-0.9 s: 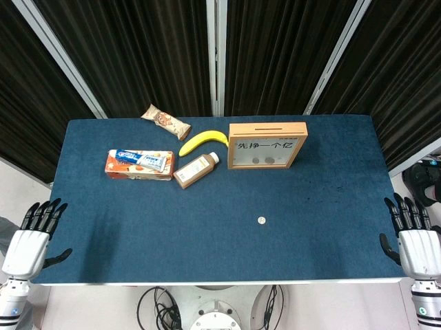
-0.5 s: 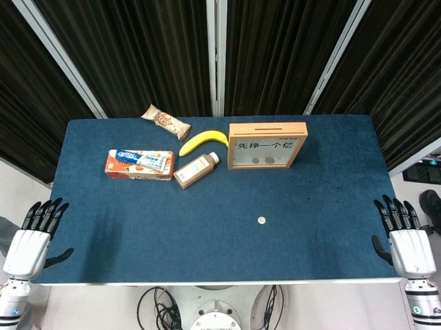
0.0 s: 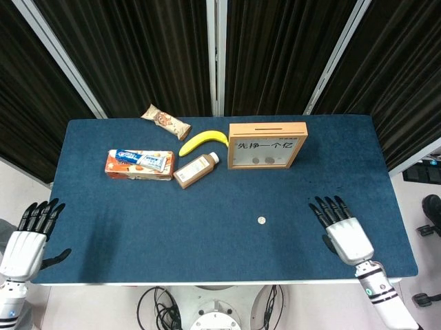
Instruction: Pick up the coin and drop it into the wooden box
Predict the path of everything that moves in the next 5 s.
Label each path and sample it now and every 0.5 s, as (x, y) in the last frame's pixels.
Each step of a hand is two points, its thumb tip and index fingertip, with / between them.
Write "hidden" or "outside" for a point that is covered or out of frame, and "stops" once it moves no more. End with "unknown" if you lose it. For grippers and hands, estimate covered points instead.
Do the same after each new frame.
left robot hand: (70, 250)/(65, 204) (66, 249)/(58, 203) (64, 249)/(55, 203) (62, 249)/(54, 203) (61, 248)/(53, 202) (61, 248)/(52, 202) stops
right robot hand: (323, 235)/(309, 204) (287, 233)/(269, 209) (279, 231)/(265, 213) (273, 230)/(260, 215) (271, 229)/(260, 217) (269, 228)/(259, 217) (268, 226)/(260, 217) (267, 225)/(260, 218) (268, 224)/(263, 219) (267, 225)/(262, 220) (265, 227)/(259, 217)

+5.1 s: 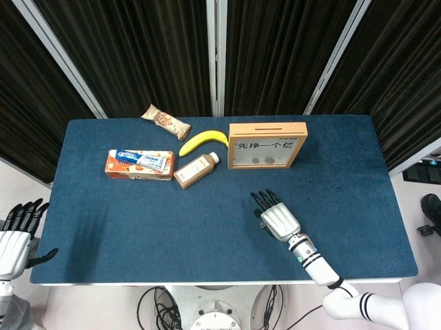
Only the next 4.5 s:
small silver coin: (264, 225) (263, 225) (264, 225) (265, 209) (274, 147) (279, 120) (280, 126) (280, 129) hidden (265, 160)
right robot hand: (265, 227)/(258, 217) (263, 227)/(258, 220) (264, 226)/(261, 222) (265, 211)/(263, 206) (277, 149)/(276, 144) (280, 122)/(279, 115) (282, 129)/(280, 122) (281, 131)/(280, 125) (282, 129)/(280, 124) (289, 131)/(288, 100)

